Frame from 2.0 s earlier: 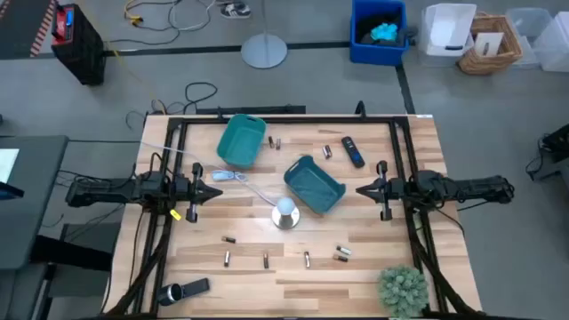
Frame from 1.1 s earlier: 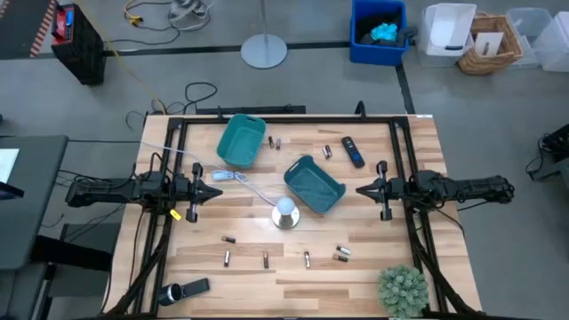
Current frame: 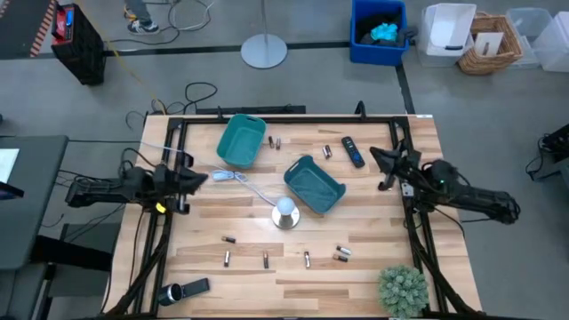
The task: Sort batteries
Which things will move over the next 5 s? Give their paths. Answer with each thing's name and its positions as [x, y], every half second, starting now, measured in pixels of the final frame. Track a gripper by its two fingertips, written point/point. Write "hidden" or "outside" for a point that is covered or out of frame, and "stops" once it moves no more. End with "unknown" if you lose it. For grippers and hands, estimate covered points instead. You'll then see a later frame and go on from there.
robot's left gripper: [208, 176]/[208, 176] [201, 162]/[201, 162] [219, 159]/[219, 159] [233, 159]/[233, 159] [241, 157]/[241, 159] [241, 157]/[242, 164] stops
robot's right gripper: [369, 149]/[370, 148] [373, 145]/[374, 143] [381, 132]/[382, 131] [360, 160]/[363, 154] [371, 185]/[376, 173] [378, 190]/[383, 178] [382, 195]/[386, 182] [384, 195]/[388, 183] [382, 197]/[386, 187] [380, 196]/[382, 191] [379, 195]/[381, 192]

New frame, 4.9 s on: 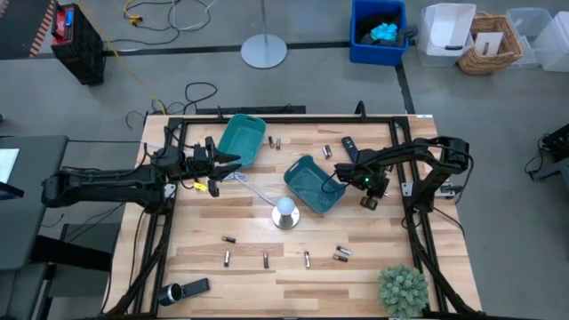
silver battery: hidden hidden hidden hidden hidden hidden hidden hidden hidden [301, 154] [281, 147]
robot's right gripper: [379, 195]/[381, 192] [379, 196]/[381, 192] [372, 193]/[373, 190] [371, 193]/[373, 190] [370, 195]/[372, 192] [365, 190]/[367, 187] [339, 183]/[341, 180] [323, 179]/[324, 176] [310, 169]/[311, 166] [305, 160]/[306, 157] [280, 148]/[281, 145]

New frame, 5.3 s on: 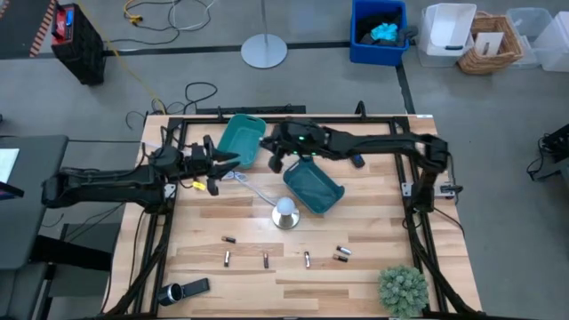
silver battery: [261, 140] [238, 134] [237, 140] [236, 145] [235, 150] stops
robot's left gripper: [239, 155]/[240, 162] [218, 153]/[218, 160] [214, 153]/[215, 160] [209, 155]/[209, 162] [212, 156]/[213, 162] [231, 177]/[231, 184] [233, 208]/[232, 215] [226, 227]/[223, 236] [227, 234]/[223, 245] stops
robot's right gripper: [258, 145]/[260, 142] [235, 138]/[237, 135] [229, 144]/[233, 136] [231, 138]/[235, 127] [262, 136]/[264, 133] [310, 142]/[310, 141] [330, 152]/[331, 151] stops

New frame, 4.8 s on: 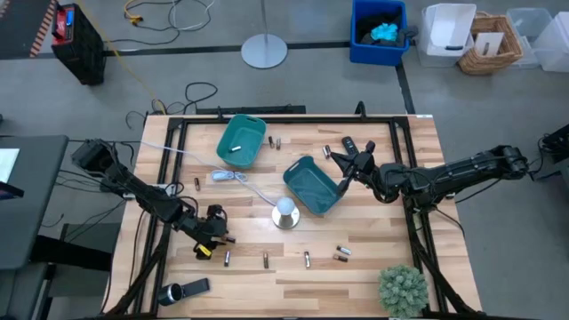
black and copper battery: [229, 239] [229, 236] [230, 235] [235, 231] [243, 217] [255, 194] [272, 177] [297, 173] [301, 172] [301, 175] [300, 177]
robot's left gripper: [229, 233]/[226, 244] [227, 234]/[226, 239] [228, 236]/[227, 238] [231, 232]/[231, 234] [241, 221]/[241, 224] [254, 193]/[254, 196] [271, 178]/[271, 180] [296, 175]/[295, 177] [301, 169]/[301, 174] [302, 165]/[302, 172] [265, 157]/[266, 163]

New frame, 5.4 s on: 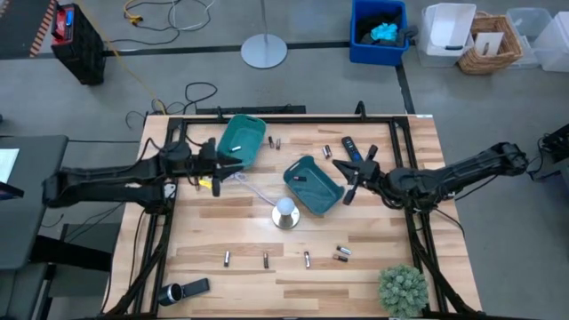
robot's left gripper: [243, 162]/[243, 167] [241, 167]/[242, 172] [240, 168]/[241, 173] [240, 168]/[241, 173] [241, 176]/[241, 182] [241, 164]/[242, 170] [241, 166]/[242, 172] [242, 175]/[242, 181] stops
robot's right gripper: [332, 162]/[333, 161] [314, 142]/[315, 141] [300, 140]/[301, 139] [300, 152]/[301, 151] [300, 181]/[301, 180] [306, 211]/[306, 209] [305, 257]/[309, 247] [305, 263]/[311, 254] [301, 259]/[309, 251] [303, 262]/[311, 254] [305, 264]/[313, 256]

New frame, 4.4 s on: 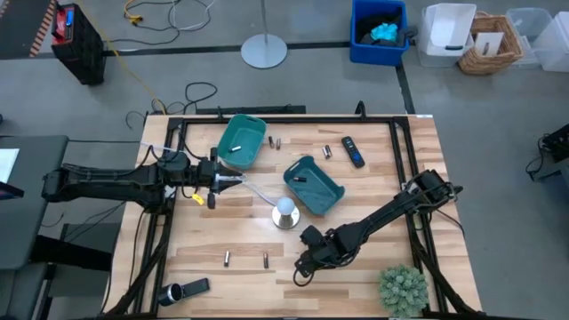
robot's right gripper: [303, 261]/[311, 253] [304, 264]/[312, 255] [307, 262]/[315, 254] [307, 260]/[315, 252] [310, 257]/[314, 252] [311, 253]/[314, 249] [308, 248]/[311, 244] [304, 244]/[307, 240] [302, 244]/[304, 239] [300, 244]/[301, 238] [298, 248]/[299, 243]

